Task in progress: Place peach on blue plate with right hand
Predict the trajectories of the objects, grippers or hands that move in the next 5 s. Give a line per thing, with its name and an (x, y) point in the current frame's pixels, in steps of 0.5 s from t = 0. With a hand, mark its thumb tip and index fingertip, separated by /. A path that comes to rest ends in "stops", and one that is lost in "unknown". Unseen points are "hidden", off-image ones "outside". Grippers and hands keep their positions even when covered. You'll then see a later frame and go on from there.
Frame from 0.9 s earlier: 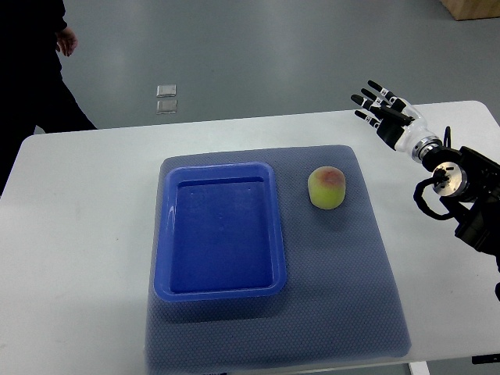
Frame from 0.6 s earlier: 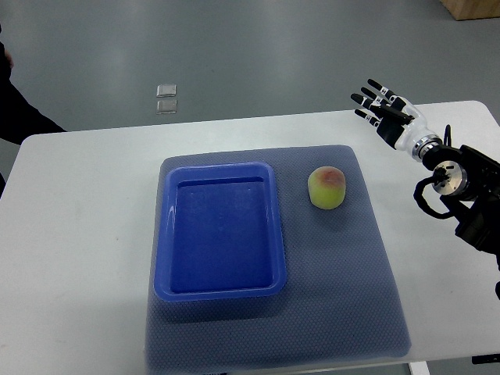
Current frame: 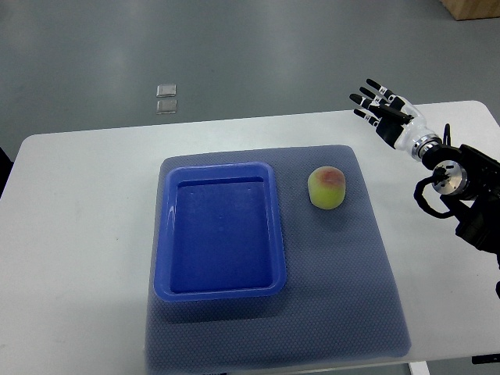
yellow-red peach: (327, 187) (327, 187) (327, 187) (327, 187) (327, 187) (327, 188) (328, 188) (330, 188) (274, 173) (223, 159) (236, 175)
black and white robot right hand: (355, 111)/(368, 80) (355, 109)/(366, 78) (341, 98)/(352, 74) (337, 134)/(329, 107) (334, 169)/(306, 139) (333, 192)/(295, 162) (336, 199)/(304, 171) (340, 205)/(312, 180) (286, 190)/(254, 165) (237, 177)/(201, 151) (249, 193)/(215, 167)

